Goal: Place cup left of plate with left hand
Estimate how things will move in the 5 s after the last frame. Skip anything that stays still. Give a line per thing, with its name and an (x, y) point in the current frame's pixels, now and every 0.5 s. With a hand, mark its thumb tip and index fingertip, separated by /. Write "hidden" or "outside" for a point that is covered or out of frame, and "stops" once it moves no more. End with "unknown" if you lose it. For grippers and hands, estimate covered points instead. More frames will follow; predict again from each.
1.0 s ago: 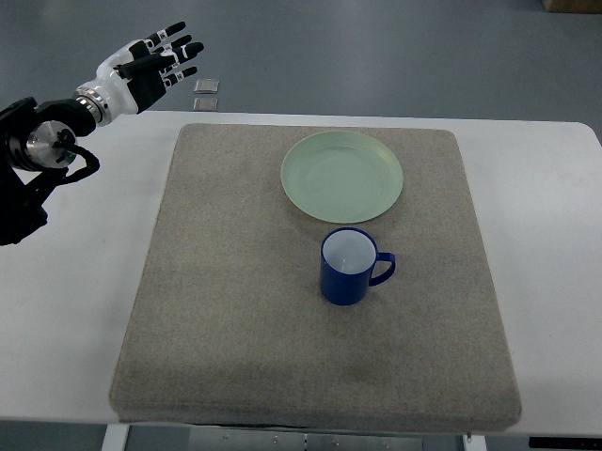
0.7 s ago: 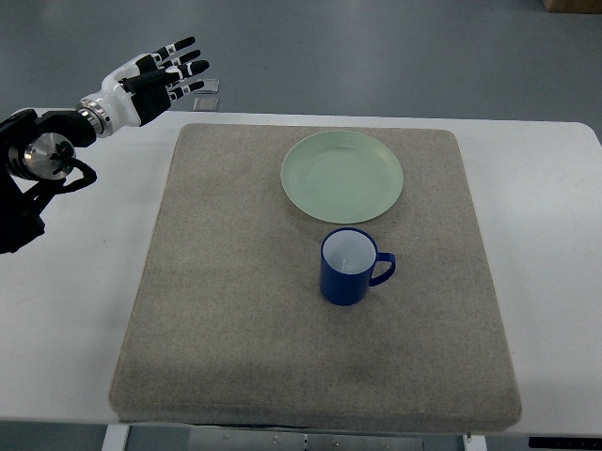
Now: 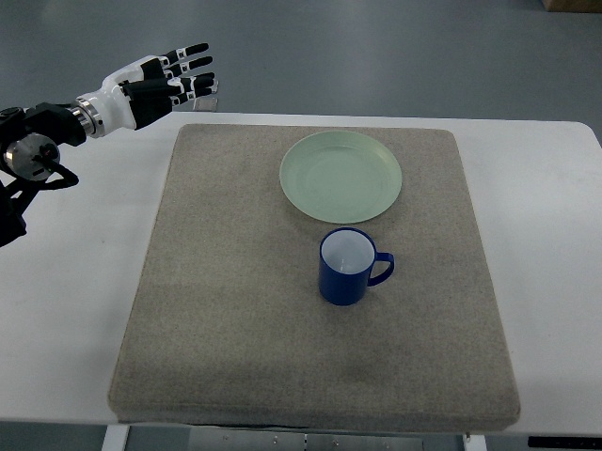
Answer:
blue mug: (352, 266) (352, 266) (352, 266) (352, 266) (352, 266) (353, 266) (355, 265) (358, 264) (359, 262) (359, 258) (359, 255)
black and white robot hand: (180, 90)/(208, 46) (258, 181)/(281, 117) (294, 259)/(335, 188) (322, 275)/(358, 203) (340, 287)/(374, 215) (350, 296)/(385, 224) (355, 299)/(389, 228) (361, 298)/(393, 236) (364, 292)/(394, 242) (365, 287)/(394, 240) (366, 283)/(395, 236)

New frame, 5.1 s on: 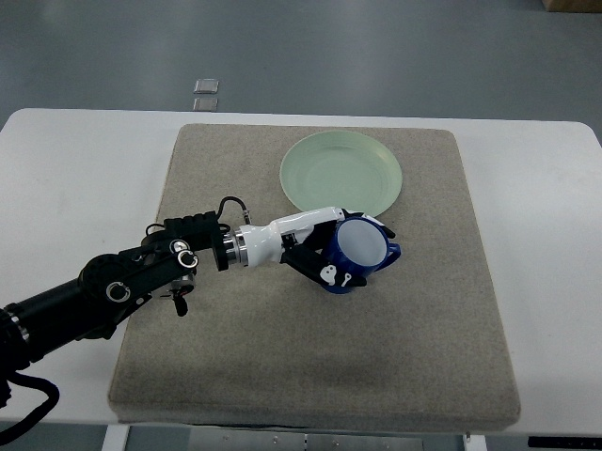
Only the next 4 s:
blue mug: (359, 254) (345, 225) (264, 159) (197, 136) (193, 152) (190, 168) (188, 174) stops
black and white robot hand: (366, 282)/(395, 235) (358, 248)/(380, 202) (280, 171)/(294, 126) (216, 142)/(220, 96) (214, 156)/(211, 104) (212, 170)/(202, 111) (184, 147)/(175, 85) (160, 108)/(157, 55) (151, 74)/(154, 40)

